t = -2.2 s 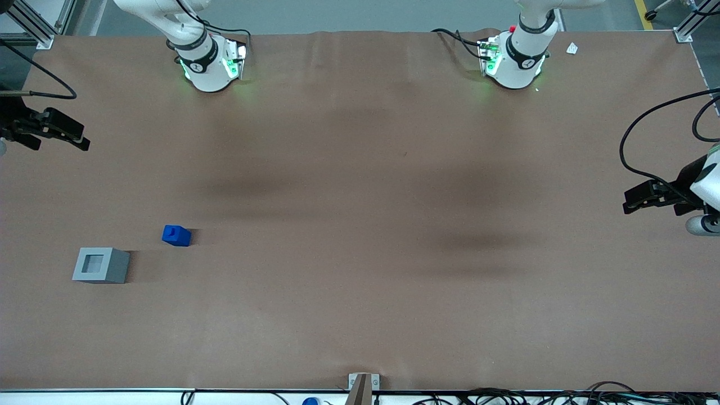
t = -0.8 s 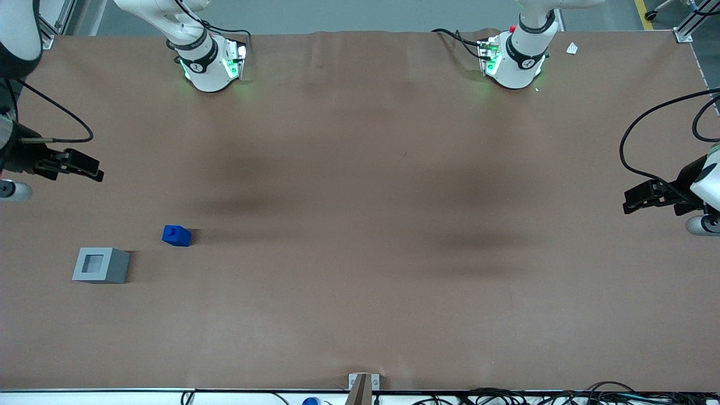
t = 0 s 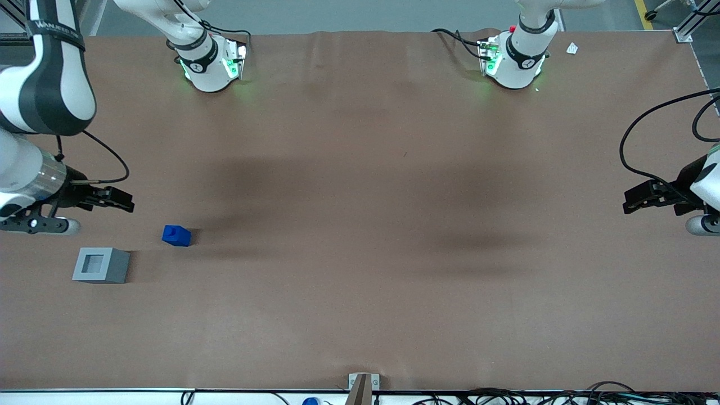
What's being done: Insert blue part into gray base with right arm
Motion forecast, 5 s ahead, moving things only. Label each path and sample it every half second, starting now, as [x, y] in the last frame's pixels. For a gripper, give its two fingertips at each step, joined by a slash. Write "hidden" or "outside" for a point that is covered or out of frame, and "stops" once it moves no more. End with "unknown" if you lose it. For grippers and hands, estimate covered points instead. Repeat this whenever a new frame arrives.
blue block: [177, 235] [177, 235] [176, 237] [176, 238] [175, 240] [159, 243] [126, 231] [81, 229] [64, 244] [66, 262] [67, 265]
gripper: [95, 207]/[132, 209] [126, 220]/[159, 221] [150, 233]/[178, 234] [164, 234]/[185, 234] [165, 236]/[181, 236] [147, 240]/[164, 241] [113, 227]/[131, 230] [67, 226]/[86, 227] [45, 237]/[63, 238] [53, 263]/[71, 264] [52, 262]/[70, 263]

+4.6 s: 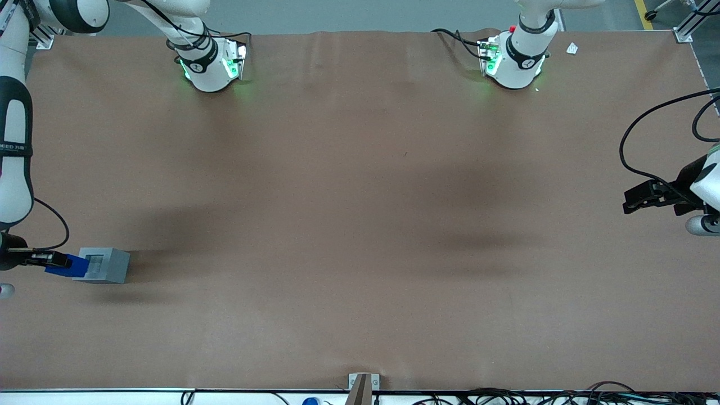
blue block: [68, 266] [67, 264] [79, 266] [82, 263] stops
gripper: [53, 264]/[71, 264] [53, 264]/[72, 264] [64, 264]/[82, 264] [67, 261]/[85, 262] stops

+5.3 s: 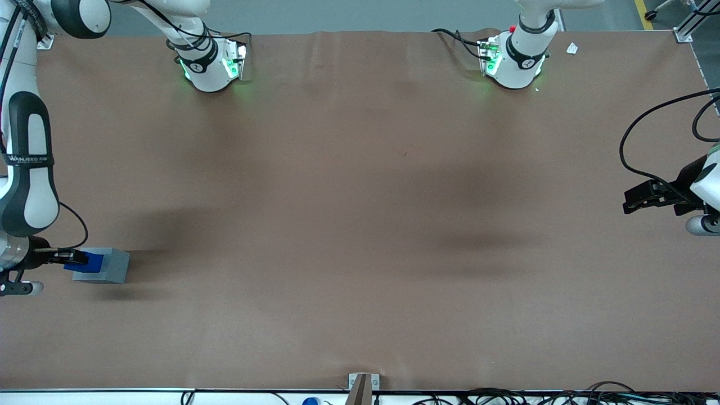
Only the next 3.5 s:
gripper: [70, 261]/[88, 261] [69, 261]/[91, 261] [55, 263]/[89, 263] [37, 242]/[76, 241] [35, 194]/[80, 192] [44, 145]/[89, 144] [46, 120]/[90, 118] [39, 121]/[83, 119]

